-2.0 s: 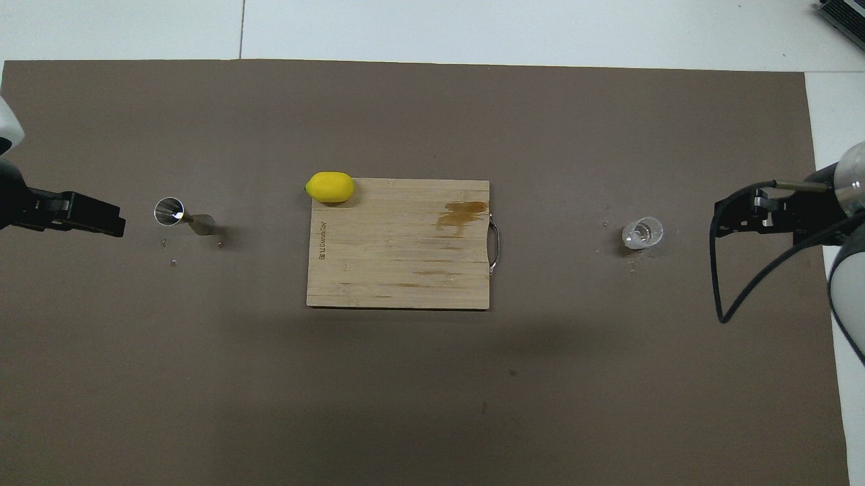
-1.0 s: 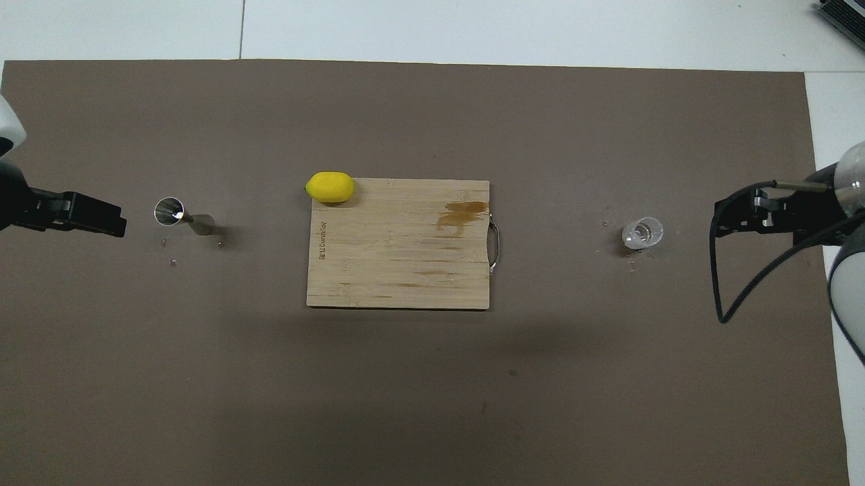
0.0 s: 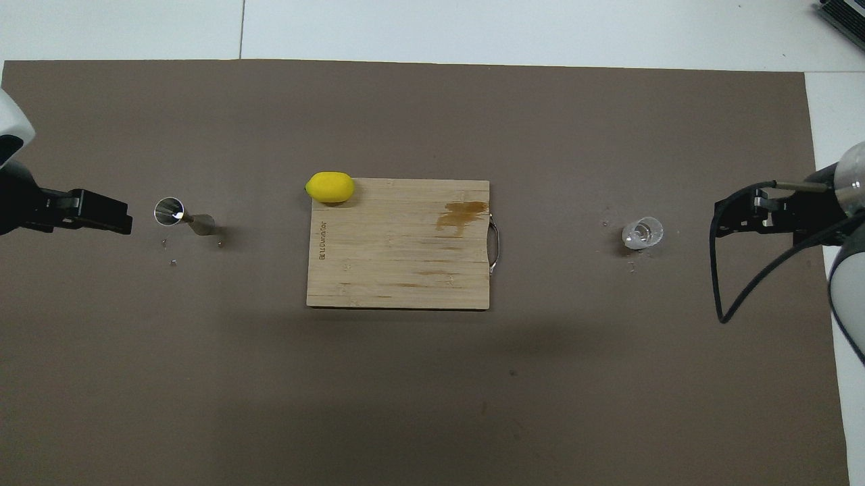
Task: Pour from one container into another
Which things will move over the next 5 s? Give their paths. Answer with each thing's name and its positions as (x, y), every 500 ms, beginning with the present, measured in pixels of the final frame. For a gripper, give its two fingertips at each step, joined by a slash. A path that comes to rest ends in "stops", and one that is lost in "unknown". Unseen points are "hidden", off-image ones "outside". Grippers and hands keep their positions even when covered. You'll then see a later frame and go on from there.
robot's left gripper: (120, 224)/(47, 223) (132, 221)/(66, 229) (114, 189)/(72, 232) (121, 183)/(112, 241) (134, 203)/(139, 256) (133, 191)/(148, 237) (146, 195)/(162, 239) (156, 193)/(173, 237) (163, 198)/(176, 234) (166, 201)/(178, 232) (169, 205)/(178, 228)

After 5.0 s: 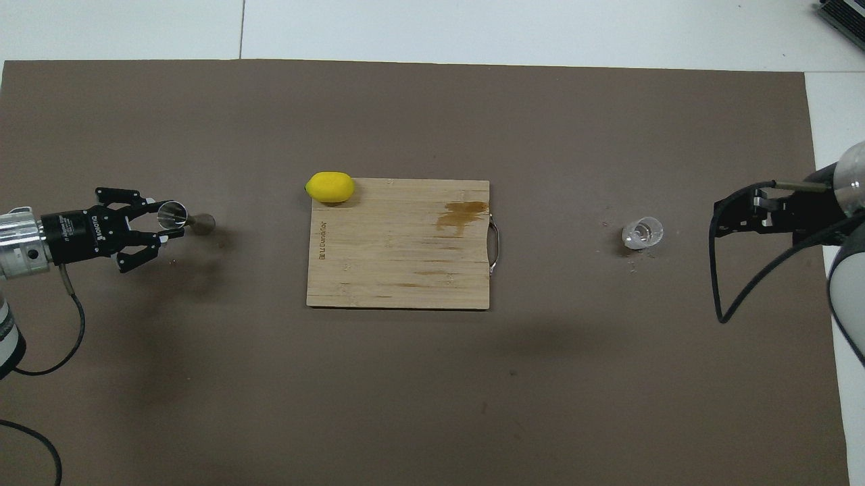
metal jigger: (185, 219) (186, 217) (230, 196) (313, 188) (395, 186) (437, 198) (450, 207) (456, 212) stops
robot's left gripper: (169, 205)/(178, 228) (170, 200)/(179, 224) (210, 180)/(217, 207) (313, 167)/(321, 196) (398, 172)/(412, 198) (429, 184)/(446, 208) (441, 195)/(457, 217) (447, 201)/(464, 223) (448, 201)/(464, 223) (448, 203)/(464, 224) (443, 199)/(467, 232)
robot's right gripper: (793, 240)/(718, 229) (793, 239)/(718, 229) (793, 239)/(719, 229) (793, 239)/(719, 229) (794, 239)/(719, 229) (794, 239)/(720, 229) (795, 250)/(727, 229) (774, 257)/(721, 215) (743, 234)/(714, 183) (711, 225)/(695, 175) (691, 232)/(683, 185)

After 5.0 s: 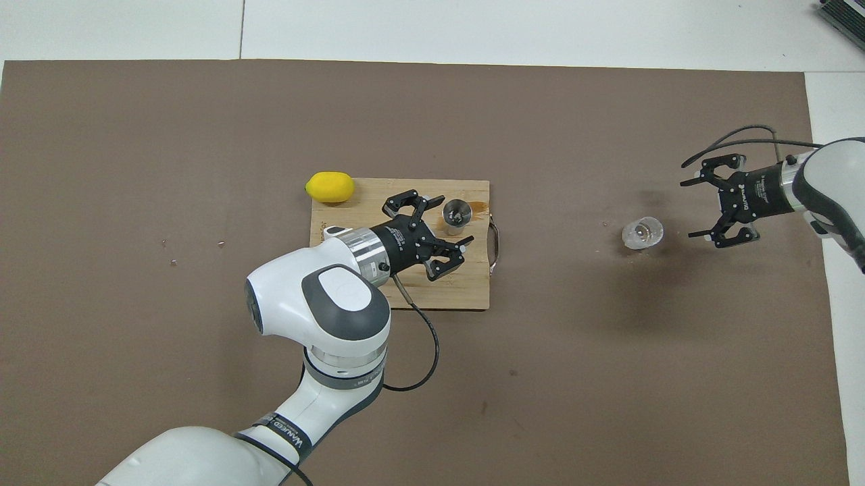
small clear glass: (642, 234) (642, 234) (642, 234) (642, 234) (642, 234) (642, 234) (643, 233) (647, 225) (637, 210) (616, 192) (601, 168)
robot's left gripper: (442, 199)/(468, 234) (458, 199)/(488, 244) (440, 181)/(470, 229) (426, 177)/(439, 234) (391, 176)/(383, 236) (372, 166)/(346, 218) (350, 163)/(308, 194) (295, 164)/(243, 179) (176, 181)/(121, 182) (114, 211)/(46, 204) (95, 236)/(20, 226)
robot's right gripper: (690, 232)/(682, 186) (666, 234)/(660, 190) (657, 246)/(649, 202) (654, 255)/(643, 211) (639, 260)/(628, 216) (636, 259)/(629, 215) (629, 251)/(626, 221) (630, 243)/(629, 218) (618, 229)/(616, 202) (599, 206)/(596, 178) (553, 179)/(553, 150)

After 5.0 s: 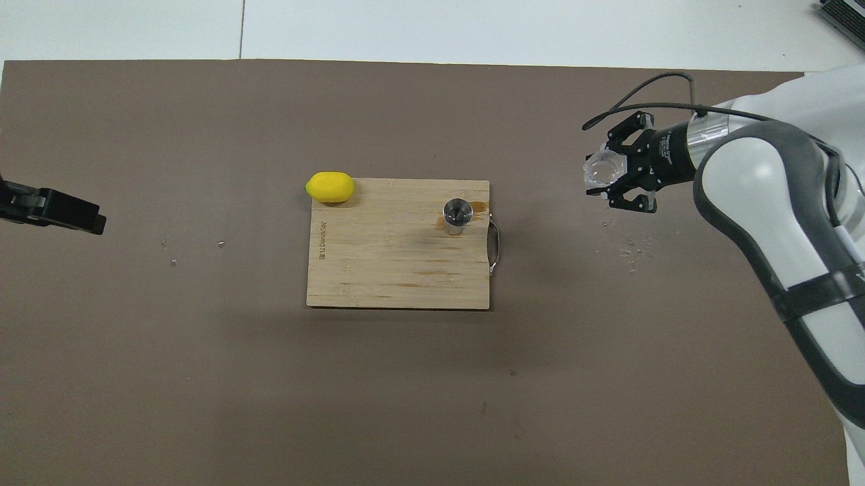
small clear glass: (604, 169) (524, 150) (489, 163) (476, 174) (478, 185) (476, 197) hidden hidden hidden hidden (477, 201)
robot's right gripper: (556, 180)/(556, 150) (515, 170)/(513, 140) (498, 182)/(491, 153) (485, 194)/(476, 167) (492, 201)/(482, 175) (489, 206)/(478, 180) stops

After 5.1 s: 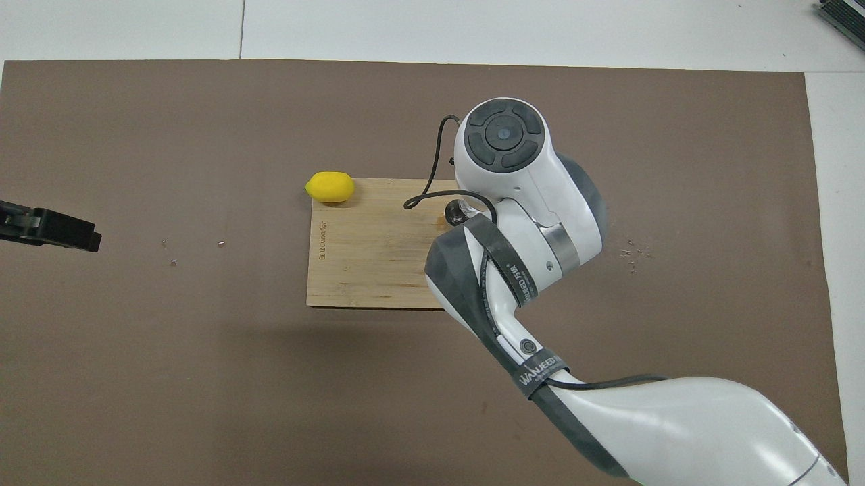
small clear glass: (477, 201) (498, 187) (550, 191) (620, 213) (639, 228) (650, 242) stops
robot's right gripper: (496, 209)/(484, 183) (520, 201)/(510, 175) (568, 208)/(561, 182) (615, 233)/(611, 208) (641, 251)/(637, 227) (634, 256)/(631, 232) (642, 263)/(637, 223) (675, 270)/(665, 226) (721, 272)/(697, 227) (697, 264)/(652, 232) (737, 236)/(677, 217)

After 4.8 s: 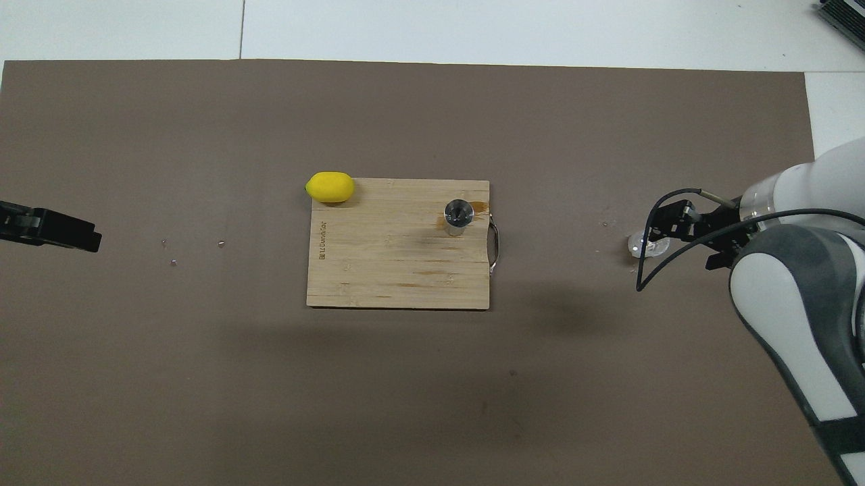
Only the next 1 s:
robot's right gripper: (721, 249)/(664, 228) (762, 227)/(697, 207) (771, 228)/(698, 213)

